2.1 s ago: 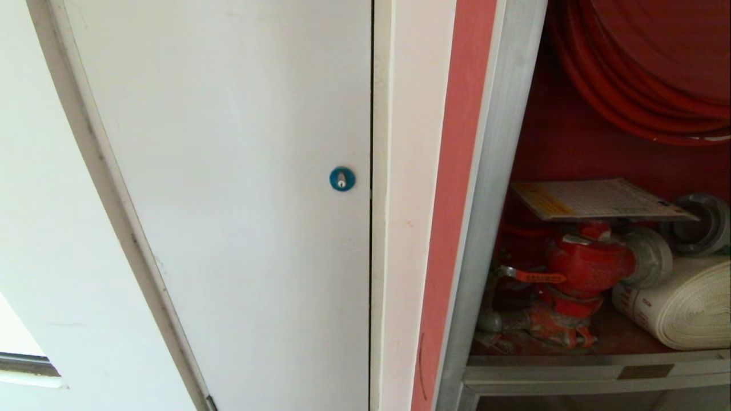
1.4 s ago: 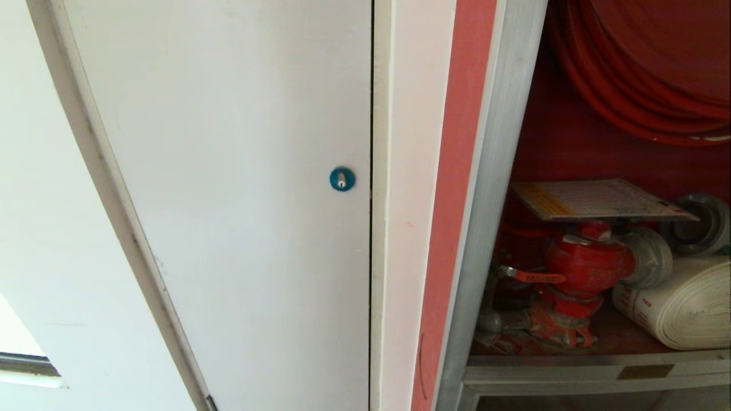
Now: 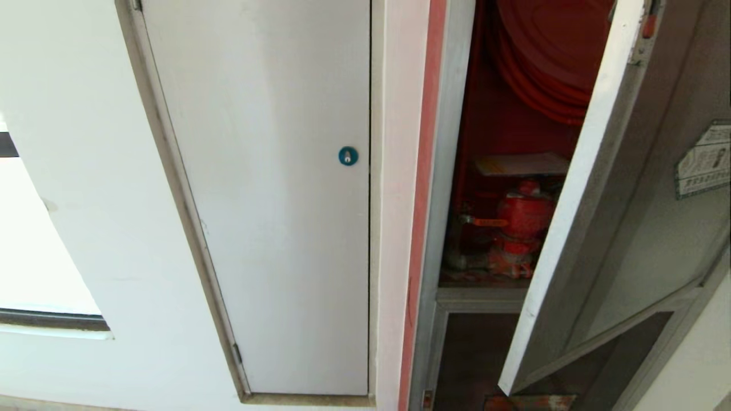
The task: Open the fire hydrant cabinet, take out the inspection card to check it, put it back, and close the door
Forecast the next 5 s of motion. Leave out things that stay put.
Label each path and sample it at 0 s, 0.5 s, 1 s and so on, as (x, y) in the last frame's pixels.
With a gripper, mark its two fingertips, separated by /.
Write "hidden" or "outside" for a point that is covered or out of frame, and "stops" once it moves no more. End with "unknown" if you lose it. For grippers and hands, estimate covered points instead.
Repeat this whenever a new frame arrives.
metal-framed glass cabinet door: (645, 166) (613, 140) (600, 131) stops
laminated inspection card: (527, 164) (507, 155) (500, 150) (500, 150) (500, 150) (500, 150) (500, 150) (500, 150) (500, 150) hidden hidden
black gripper with white tips: outside outside outside outside outside outside outside (602, 196)/(601, 202) (479, 166)/(478, 172) (467, 145)/(466, 151) (475, 126)/(473, 132)

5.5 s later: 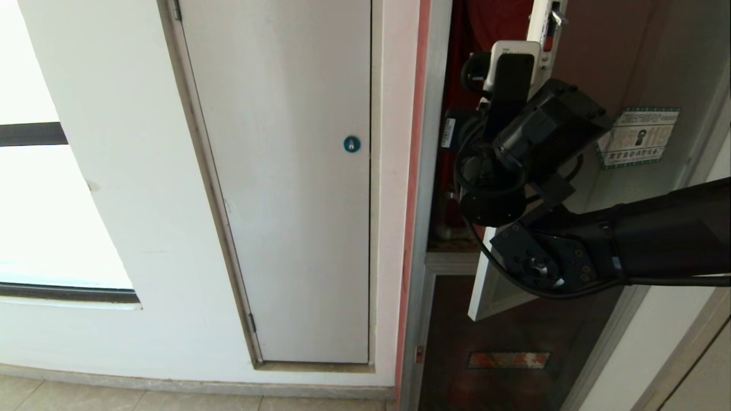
metal-framed glass cabinet door: (600, 131) (600, 131) (600, 132) (607, 136) (631, 149) (676, 181) (691, 228) (697, 266) (699, 252) (700, 239) (701, 227)
black gripper with white tips: (482, 105)/(480, 112) (492, 96)/(490, 103) (503, 89)/(501, 95) (516, 84)/(513, 91) (552, 79)/(549, 86) (633, 86)/(630, 93) outside outside outside outside outside

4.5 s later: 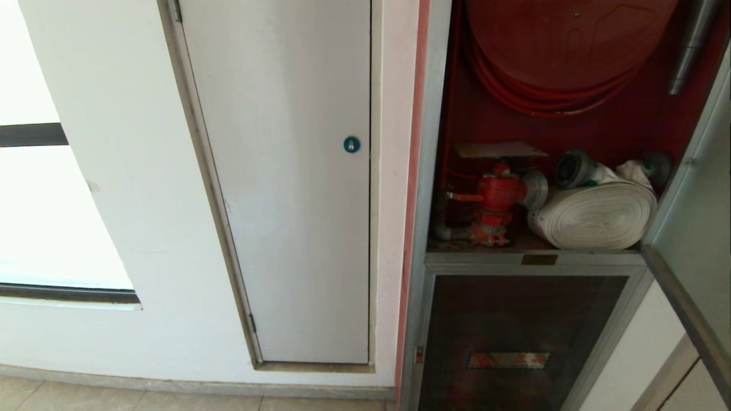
metal-framed glass cabinet door: (700, 240) (701, 228) (701, 224) stops

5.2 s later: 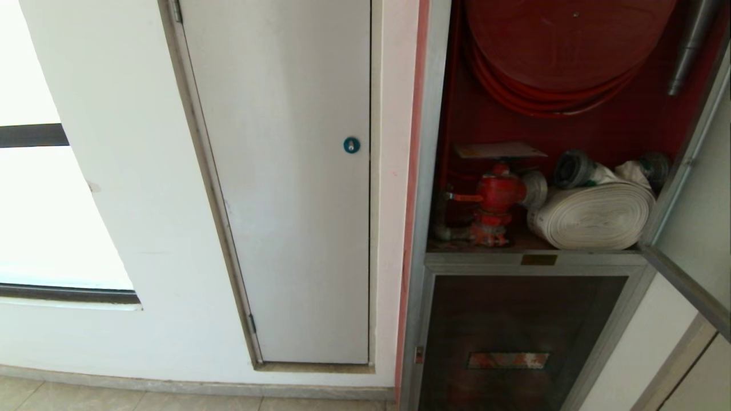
metal-framed glass cabinet door: (701, 219) (701, 219) (701, 219) (701, 219) (704, 226) (713, 254) hidden hidden hidden hidden hidden
laminated inspection card: (500, 150) (500, 150) (500, 150) (500, 150) (504, 152) (519, 159) (547, 173) (576, 187) (593, 195) stops

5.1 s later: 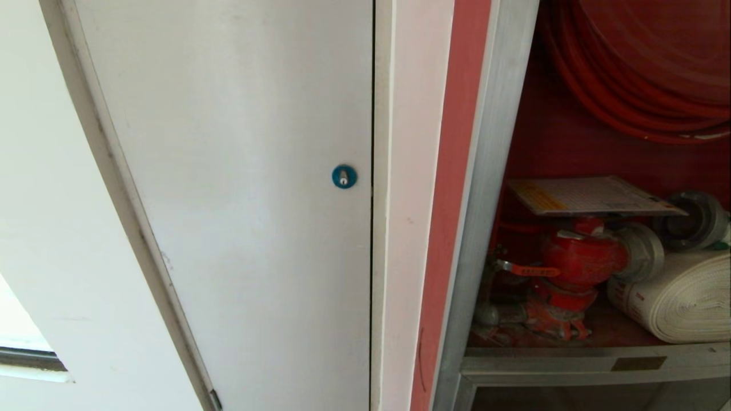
black gripper with white tips: outside outside outside outside outside (661, 230)/(661, 238) (603, 227)/(606, 239) (570, 201)/(587, 241) (553, 175)/(570, 230) (562, 168)/(578, 232) (568, 158)/(576, 229)

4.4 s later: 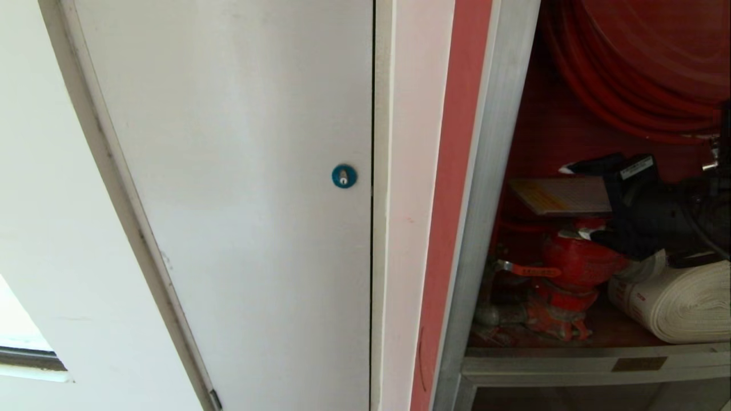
laminated inspection card: (593, 195) (593, 195) (593, 195) (593, 195) (593, 195) (593, 195) (593, 195) (607, 198) (638, 204) (667, 210) (673, 221)
black gripper with white tips: (561, 170)/(578, 233) (567, 160)/(576, 230) (572, 154)/(574, 229) (566, 166)/(568, 239) (559, 166)/(561, 233) (558, 175)/(560, 226) (557, 185)/(560, 218) (580, 197)/(583, 219) (630, 213)/(634, 227) (677, 227)/(682, 235) outside

